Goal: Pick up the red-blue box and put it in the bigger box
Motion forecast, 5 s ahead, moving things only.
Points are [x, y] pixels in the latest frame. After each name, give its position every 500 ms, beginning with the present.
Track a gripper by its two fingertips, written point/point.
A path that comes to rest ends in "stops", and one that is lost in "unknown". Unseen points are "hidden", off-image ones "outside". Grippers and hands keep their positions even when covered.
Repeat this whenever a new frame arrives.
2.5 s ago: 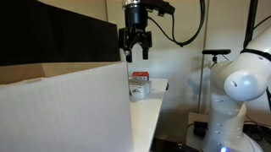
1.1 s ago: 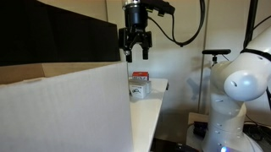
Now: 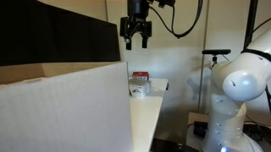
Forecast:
gripper: [144, 48]/[130, 50] [146, 42]/[134, 43] [149, 42]/[142, 42] [148, 41]/[142, 42] [142, 43]/[136, 44] [142, 44]/[136, 45] [144, 52]/[138, 54] [146, 58]/[141, 61] [151, 65]/[146, 67] [151, 69]/[147, 71] [148, 73]/[144, 76]

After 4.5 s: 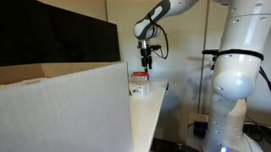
red-blue box: [141, 81] [141, 81] [141, 81] [140, 81] [139, 80] [139, 79] [139, 74] [138, 67] [130, 62] [119, 58] [111, 49]
gripper: [151, 69]/[147, 72] [148, 74]/[144, 77] [148, 76]/[144, 79] [146, 78]/[144, 79] [145, 78]/[143, 79] [145, 77]/[143, 78] [146, 72]/[143, 73] [145, 65]/[143, 66] [137, 60]/[134, 61] [128, 56]/[124, 57] [122, 47]/[118, 48]

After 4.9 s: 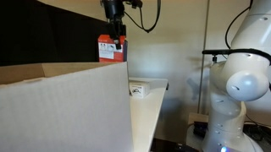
red-blue box: [113, 51] [100, 41] [74, 37] [36, 31] [11, 25] [13, 26] [25, 26] [32, 32] [46, 66] stops
gripper: [123, 48]/[119, 49] [112, 38]/[108, 38] [90, 34]/[84, 33] [58, 29]/[49, 28] [31, 15]/[17, 13] [36, 21]/[22, 19] [51, 19]/[41, 18] [54, 23]/[41, 20] [57, 19]/[31, 13] [63, 15]/[37, 9] [70, 8]/[41, 2]

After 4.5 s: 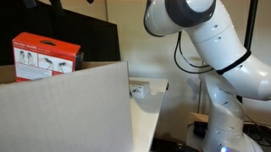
gripper: [62, 16]/[37, 10] [70, 9]/[41, 3] [77, 2]/outside outside outside outside outside outside outside outside outside/[164, 2]

